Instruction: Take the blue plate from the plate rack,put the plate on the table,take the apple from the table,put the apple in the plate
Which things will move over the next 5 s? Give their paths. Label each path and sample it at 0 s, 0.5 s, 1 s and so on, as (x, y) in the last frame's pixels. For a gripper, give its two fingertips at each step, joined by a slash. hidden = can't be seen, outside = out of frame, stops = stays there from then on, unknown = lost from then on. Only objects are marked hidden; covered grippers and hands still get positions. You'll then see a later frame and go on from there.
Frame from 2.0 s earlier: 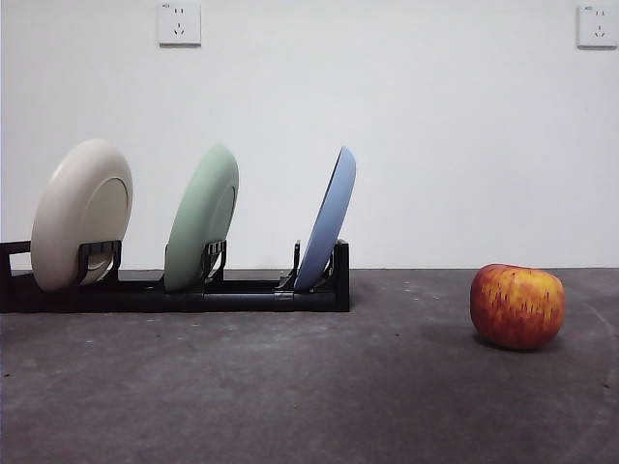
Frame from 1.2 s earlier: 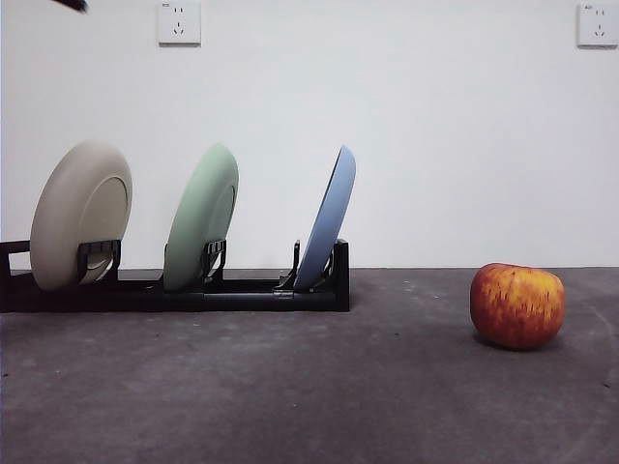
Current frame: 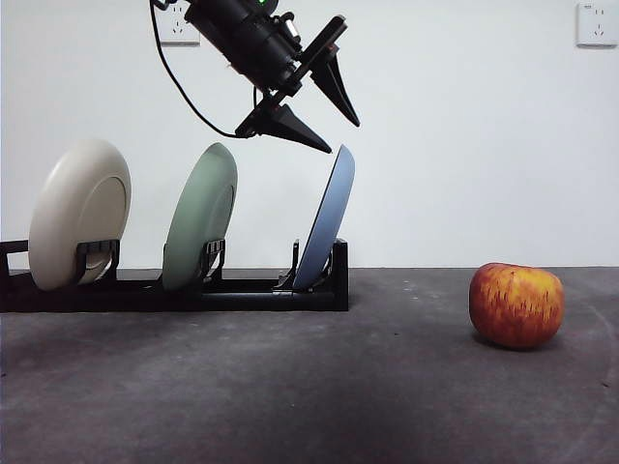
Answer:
blue plate: (325, 218) (325, 218) (324, 215) (322, 122) (381, 21) hidden hidden (130, 138) (215, 296) (240, 366) (242, 370)
left gripper: (331, 152)/(359, 126) (335, 186)/(367, 171) (349, 174)/(355, 172) (342, 70)/(347, 68) outside outside outside (143, 77)/(148, 83) (233, 298)/(233, 305) (287, 362)/(295, 380) (260, 274)/(295, 294)

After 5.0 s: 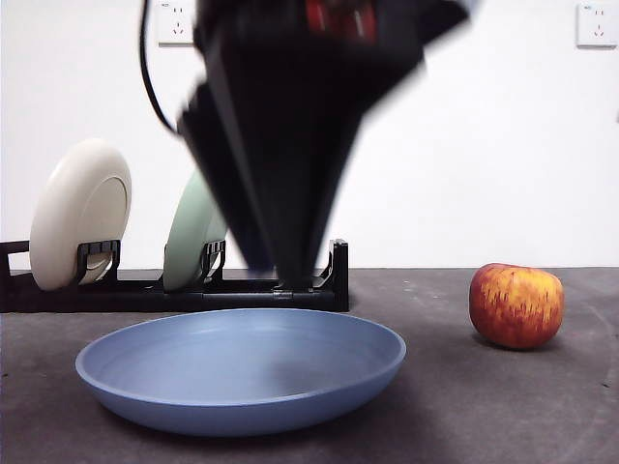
red-yellow apple: (516, 306) (516, 306) (516, 306) (516, 306) (431, 256) (294, 230) (254, 325) (259, 324) stops
right gripper: outside (515, 186)/(616, 214) (468, 284)/(574, 304) (468, 311)/(560, 325) (383, 262)/(475, 279) (242, 236)/(337, 259) (195, 343)/(307, 348) (200, 297)/(319, 306) (213, 120)/(328, 160) outside outside

